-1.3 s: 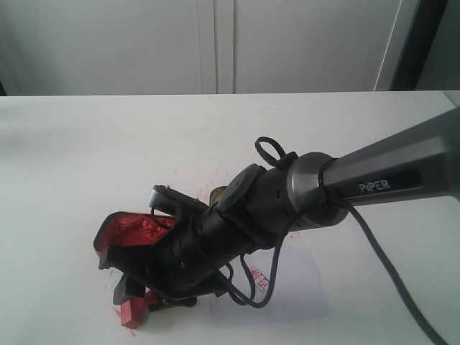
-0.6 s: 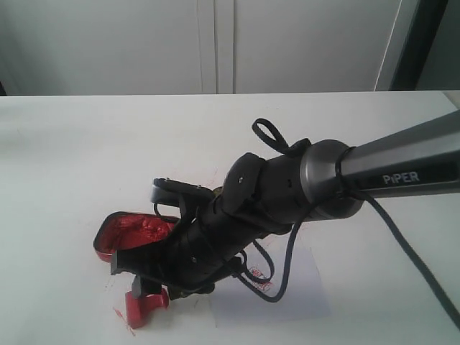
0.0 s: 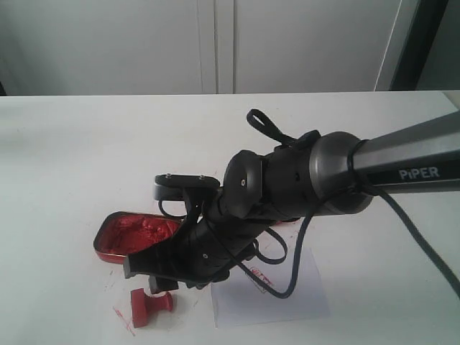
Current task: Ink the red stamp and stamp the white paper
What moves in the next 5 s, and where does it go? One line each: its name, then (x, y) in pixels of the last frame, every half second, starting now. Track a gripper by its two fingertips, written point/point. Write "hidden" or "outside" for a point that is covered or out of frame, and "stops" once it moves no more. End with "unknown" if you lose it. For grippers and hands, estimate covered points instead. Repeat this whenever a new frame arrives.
robot's right gripper: (151, 289)/(186, 283) (174, 281)/(193, 272) (194, 275)/(194, 275) (205, 254)/(205, 254) (281, 219)/(281, 219) (373, 221)/(373, 221) (417, 223)/(417, 223) (441, 195)/(441, 195) outside outside outside

